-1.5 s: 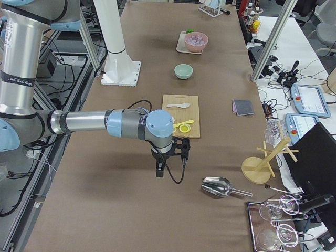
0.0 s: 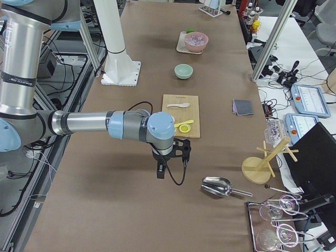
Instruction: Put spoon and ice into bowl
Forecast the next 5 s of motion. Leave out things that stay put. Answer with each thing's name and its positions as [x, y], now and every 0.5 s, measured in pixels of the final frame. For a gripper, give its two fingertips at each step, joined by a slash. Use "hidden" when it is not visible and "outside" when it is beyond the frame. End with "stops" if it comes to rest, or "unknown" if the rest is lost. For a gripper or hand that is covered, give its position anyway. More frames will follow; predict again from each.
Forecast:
robot's left gripper: outside outside outside outside outside outside outside/[196, 2] [197, 7]/[198, 11] [199, 12]/[201, 18] [199, 23]/[201, 29] [198, 30]/[201, 34]
robot's right gripper: [164, 155]/[162, 174] [164, 155]/[162, 175] [164, 155]/[162, 174] [164, 155]/[162, 174] [165, 155]/[163, 174] [165, 155]/[163, 174] [169, 151]/[168, 170] [178, 147]/[178, 165] [180, 148]/[180, 166] [182, 143]/[182, 162] [186, 136]/[184, 154]

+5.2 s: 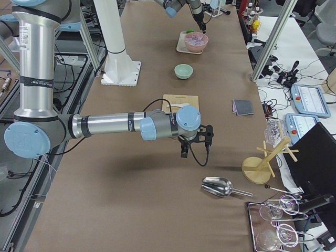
robot's left gripper: [198, 31]/[201, 35] [197, 32]/[201, 35] [195, 36]/[199, 39] [194, 36]/[198, 40] [194, 36]/[198, 40] [194, 36]/[198, 40] [195, 37]/[198, 40] [196, 37]/[197, 39] [197, 32]/[198, 34] [199, 31]/[201, 32] [204, 34]/[206, 35]
robot's right gripper: [186, 135]/[184, 153] [187, 134]/[185, 151] [187, 134]/[186, 152] [188, 135]/[186, 152] [188, 135]/[186, 152] [188, 134]/[186, 152] [188, 134]/[186, 152] [187, 133]/[186, 150] [186, 123]/[185, 139] [180, 105]/[180, 120] [177, 97]/[177, 109]

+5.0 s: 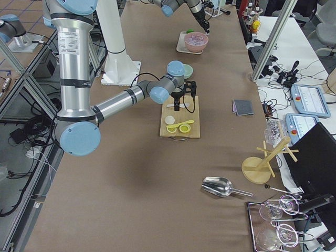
white spoon: [179, 106] [179, 106] [179, 106] [179, 106] [179, 106] [179, 106] [181, 101] [185, 93] [190, 85] [189, 84] [186, 78]
robot's left gripper: [204, 34]/[206, 35] [204, 38]/[206, 39] [199, 45]/[200, 46] [197, 47]/[199, 48] [197, 47]/[198, 48] [197, 47]/[198, 49] [197, 48]/[199, 49] [193, 51]/[194, 53] [179, 62]/[180, 64] [182, 66]/[183, 68] [185, 61]/[186, 64]
robot's right gripper: [177, 97]/[177, 110] [176, 95]/[177, 106] [173, 98]/[174, 108] [173, 101]/[173, 109] [175, 100]/[175, 108] [176, 103]/[177, 109] [178, 106]/[178, 108] [184, 95]/[184, 97] [187, 85]/[187, 87] [186, 84]/[186, 86] [184, 82]/[184, 84]

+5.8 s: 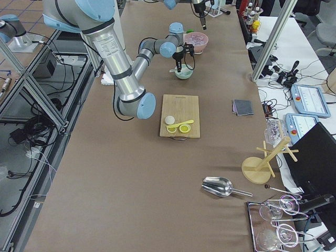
robot's left gripper: [202, 26]/[202, 32] [205, 22]/[205, 28] [206, 20]/[206, 26] [205, 18]/[205, 23] [204, 9]/[203, 15] outside/[199, 4] outside outside outside outside outside
robot's right gripper: [179, 70]/[179, 72] [177, 67]/[178, 69] [178, 64]/[179, 65] [187, 61]/[188, 69] [195, 80]/[200, 91] [196, 105]/[201, 117] [199, 129]/[204, 144] [180, 156]/[182, 175] [172, 163]/[173, 182] [179, 158]/[179, 177] [180, 157]/[180, 176]

